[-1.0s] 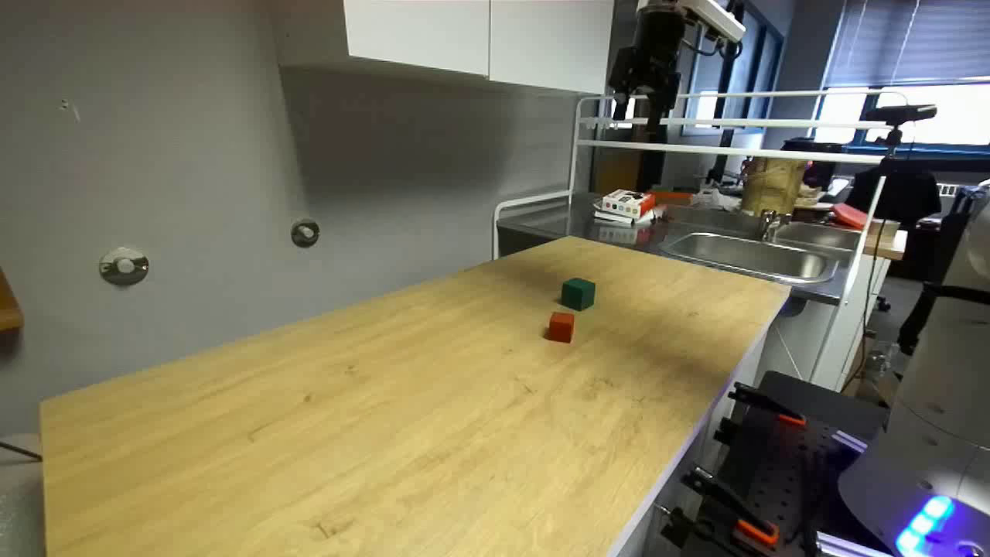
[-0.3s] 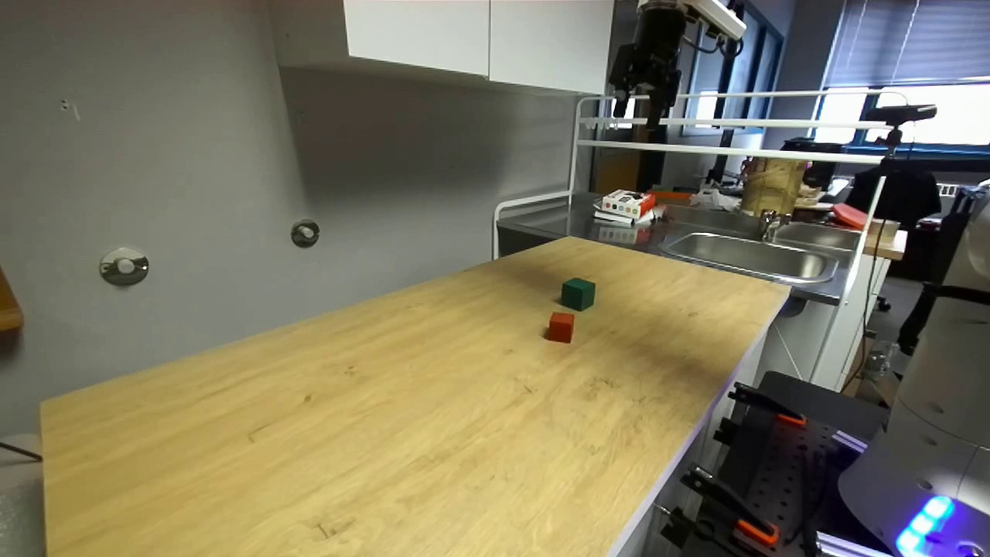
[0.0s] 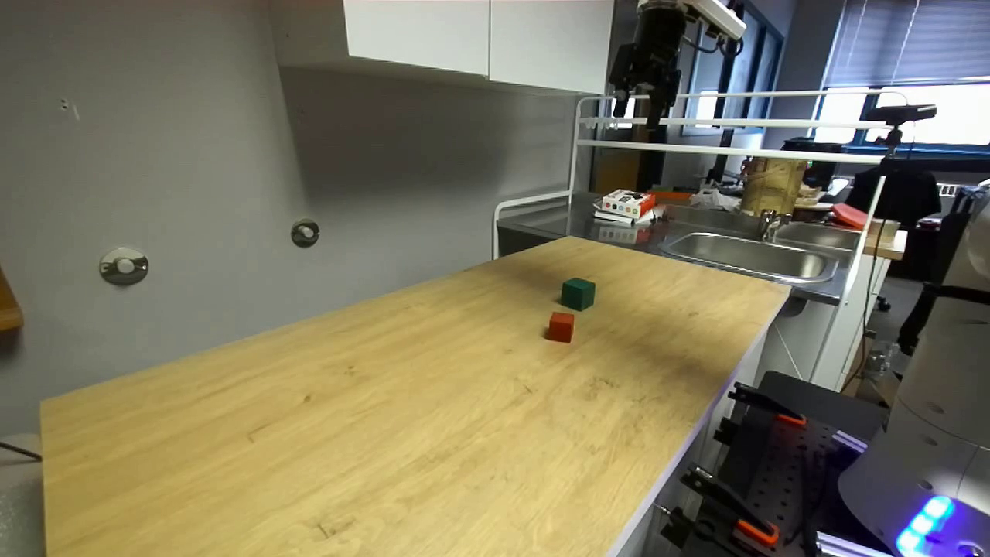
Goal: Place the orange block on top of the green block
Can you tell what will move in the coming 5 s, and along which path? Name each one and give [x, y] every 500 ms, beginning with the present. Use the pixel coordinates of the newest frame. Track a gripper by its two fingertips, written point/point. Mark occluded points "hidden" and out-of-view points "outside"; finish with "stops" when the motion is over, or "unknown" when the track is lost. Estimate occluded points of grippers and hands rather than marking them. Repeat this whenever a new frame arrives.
orange block: [560, 326] [560, 326] [560, 326] [560, 326] [560, 326] [560, 326] [560, 326] [560, 326] [560, 326] [568, 328] [562, 298]
gripper: [652, 129]/[620, 118] [652, 129]/[620, 118] [651, 132]/[619, 122] [638, 150]/[605, 142] [603, 198]/[564, 194] [579, 235]/[533, 228] [573, 264]/[526, 259] [583, 288]/[537, 287] [591, 310]/[545, 315] [583, 327]/[558, 330] [572, 300]/[552, 301]

